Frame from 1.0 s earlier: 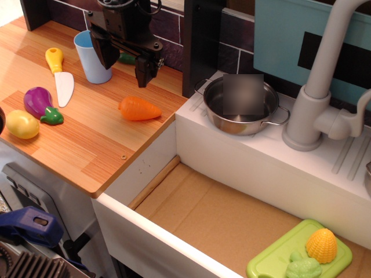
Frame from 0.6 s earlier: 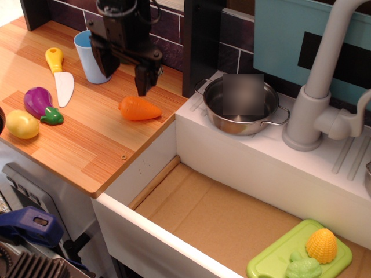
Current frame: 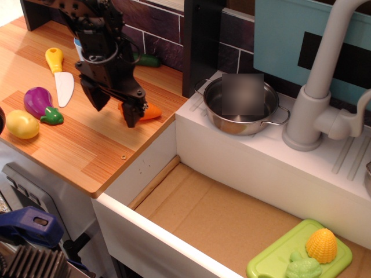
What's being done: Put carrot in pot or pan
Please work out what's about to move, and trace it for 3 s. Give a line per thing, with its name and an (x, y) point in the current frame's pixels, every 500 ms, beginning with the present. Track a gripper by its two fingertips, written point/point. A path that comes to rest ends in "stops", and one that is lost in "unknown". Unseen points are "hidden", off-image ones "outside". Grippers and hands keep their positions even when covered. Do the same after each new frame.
orange toy carrot: (139, 109) (139, 108) (139, 108) (137, 105) (139, 89) (190, 64) (241, 71)
black robot gripper: (99, 111)/(131, 127) (106, 105)/(137, 121) (119, 105)/(149, 120) (123, 106)/(147, 119) (125, 91)/(150, 105) (175, 67)/(202, 81) (225, 74)/(253, 88)

